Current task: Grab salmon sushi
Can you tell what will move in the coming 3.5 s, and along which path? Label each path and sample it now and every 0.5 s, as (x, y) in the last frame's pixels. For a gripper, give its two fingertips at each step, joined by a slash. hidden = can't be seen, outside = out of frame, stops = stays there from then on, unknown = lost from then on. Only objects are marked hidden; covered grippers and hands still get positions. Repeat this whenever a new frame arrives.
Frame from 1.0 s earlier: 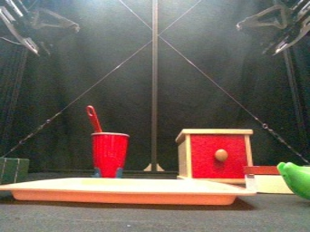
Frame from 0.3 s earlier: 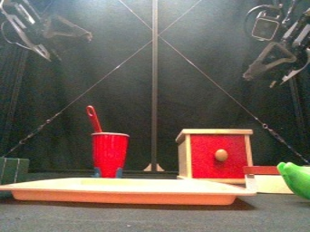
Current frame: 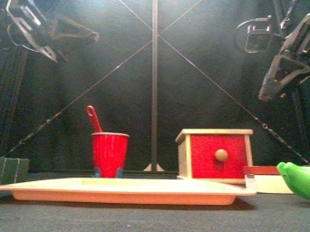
left gripper: (98, 38)/(67, 62) (98, 37)/(67, 63) (96, 41)/(66, 64) (96, 42)/(66, 65) stops
right gripper: (263, 100)/(282, 97) (276, 126)/(281, 120) (289, 137)/(275, 144) (288, 149)/(273, 153) (287, 160)/(272, 162) (287, 170)/(270, 170) (286, 175)/(269, 175) (284, 177)/(269, 176)

